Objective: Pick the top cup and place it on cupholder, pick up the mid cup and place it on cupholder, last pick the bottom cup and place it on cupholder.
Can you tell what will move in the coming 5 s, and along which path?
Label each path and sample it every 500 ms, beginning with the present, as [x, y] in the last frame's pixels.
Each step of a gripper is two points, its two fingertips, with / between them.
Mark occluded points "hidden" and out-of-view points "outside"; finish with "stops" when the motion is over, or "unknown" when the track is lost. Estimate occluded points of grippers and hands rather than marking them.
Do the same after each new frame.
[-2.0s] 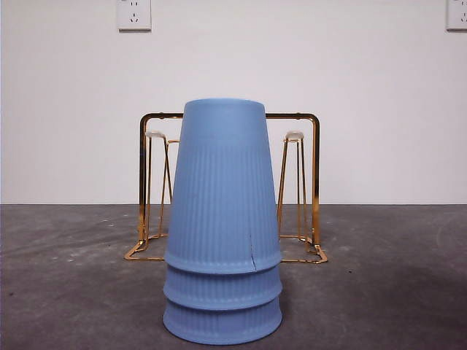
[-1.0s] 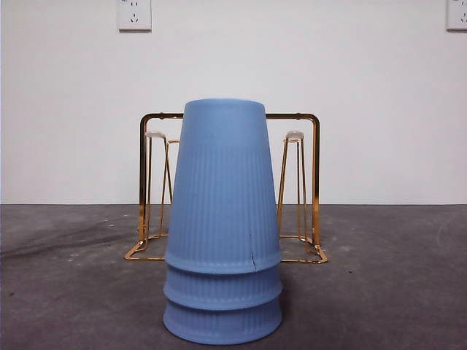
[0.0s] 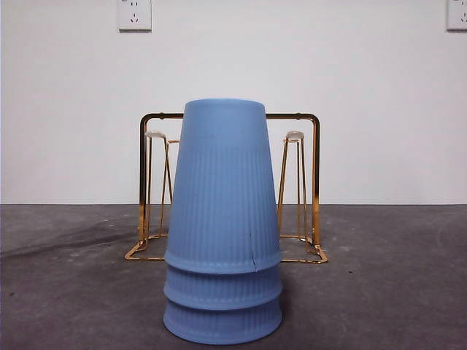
blue ribbed cup with a crack: [223, 189] [223, 189] [223, 189] [223, 189] [223, 189] [225, 187] [218, 144] [233, 29] [306, 46] [297, 118] [292, 158]
right gripper: outside outside outside [198, 2]/[268, 66] [183, 60]/[262, 106] [180, 120]/[259, 137] [178, 92]/[254, 105] outside [274, 3]/[335, 4] [266, 88]/[317, 85] [261, 133]/[308, 127]

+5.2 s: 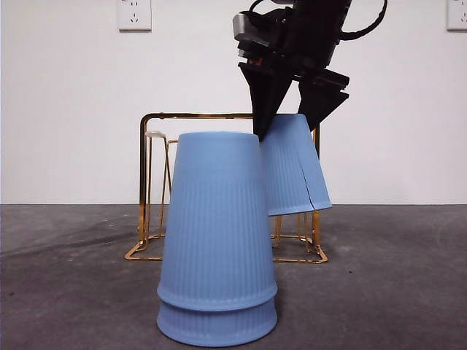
blue ribbed cup with a crack: [290, 166] [293, 179] stops
blue ribbed cup: [217, 224] [217, 224] [217, 224] [217, 224] [217, 224] [216, 221] [217, 185] [211, 159] [209, 135] [209, 100] [134, 25]
blue ribbed cup: [217, 259] [217, 259] [217, 259] [217, 259] [217, 259] [216, 257] [218, 220] [212, 195] [217, 216] [231, 252] [231, 252]
left gripper: outside outside outside [106, 47]/[181, 0] [168, 153]/[260, 125] [179, 172]/[258, 169] [180, 143]/[254, 145] [174, 119]/[248, 121] [170, 98]/[243, 97] [168, 71]/[242, 63] outside
right gripper: [259, 141]/[306, 133] [254, 131]/[302, 133] outside outside outside outside outside outside outside outside outside

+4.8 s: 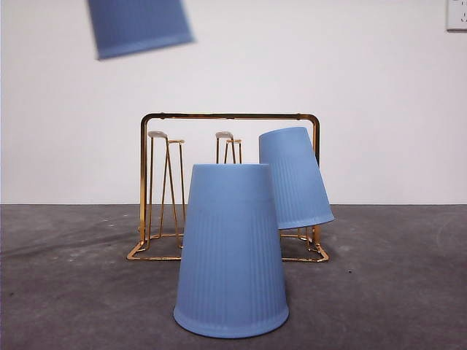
blue ribbed cup: [136, 0] [130, 69] [154, 153] [157, 172] [160, 178] stops
blue ribbed cup: [231, 252] [231, 252] [231, 252] [231, 252] [231, 252] [231, 252] [231, 252] [216, 241] [206, 84] [225, 88] [225, 155]
left gripper: outside [91, 44]/[148, 41] [124, 122]/[175, 127] [75, 31]/[140, 33] outside outside outside outside outside outside outside
right gripper: outside outside outside outside [303, 0]/[351, 27] [224, 0]/[289, 55] [181, 100]/[270, 142] [184, 172]/[255, 181] [182, 37]/[241, 53] [204, 48]/[255, 55] [200, 121]/[248, 118]

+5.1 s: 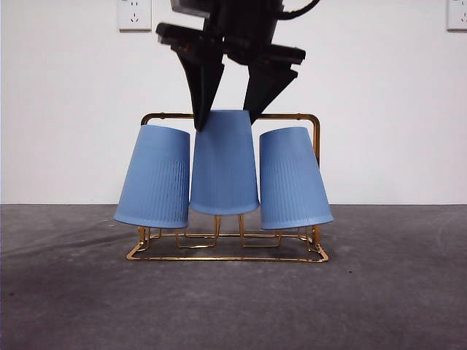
blue ribbed cup: [224, 164] [226, 180] stops
right gripper: [199, 131]/[247, 127] [199, 85]/[269, 92] outside outside outside outside outside outside outside outside outside

